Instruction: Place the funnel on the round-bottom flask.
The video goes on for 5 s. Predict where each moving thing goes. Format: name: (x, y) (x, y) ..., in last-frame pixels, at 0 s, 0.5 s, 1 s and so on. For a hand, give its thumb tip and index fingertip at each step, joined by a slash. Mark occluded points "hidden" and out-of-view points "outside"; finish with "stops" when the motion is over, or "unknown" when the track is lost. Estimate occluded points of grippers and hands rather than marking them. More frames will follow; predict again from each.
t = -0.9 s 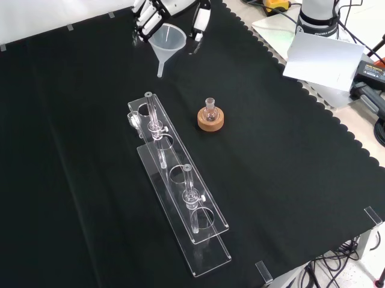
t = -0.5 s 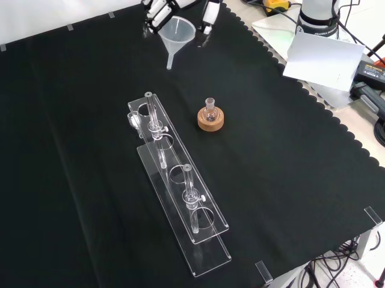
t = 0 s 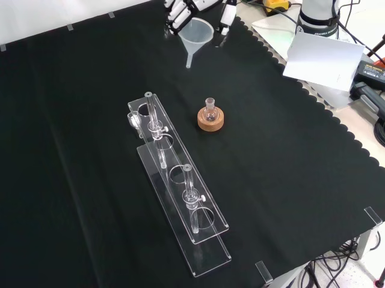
translucent plastic funnel: (195, 37) (206, 46) (209, 60) (210, 70) (210, 73) (211, 73) (212, 76) (213, 80) (212, 82) (212, 85) (211, 90)
white five-fingered robot hand: (219, 44)/(168, 35) (229, 53)/(181, 44) (229, 67)/(185, 61) (230, 76)/(187, 72) (230, 79)/(187, 76) (231, 79)/(189, 76) (233, 82)/(190, 79) (233, 86)/(190, 84) (232, 88)/(189, 85) (232, 90)/(190, 89) (231, 95)/(189, 95)

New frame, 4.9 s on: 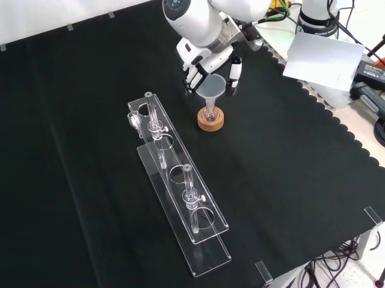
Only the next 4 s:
white five-fingered robot hand: (230, 94)/(189, 94) (232, 96)/(190, 96) (230, 95)/(188, 95) (231, 95)/(187, 94) (232, 94)/(187, 94) (232, 93)/(188, 92) (233, 91)/(189, 90) (236, 88)/(188, 85) (238, 82)/(185, 76)

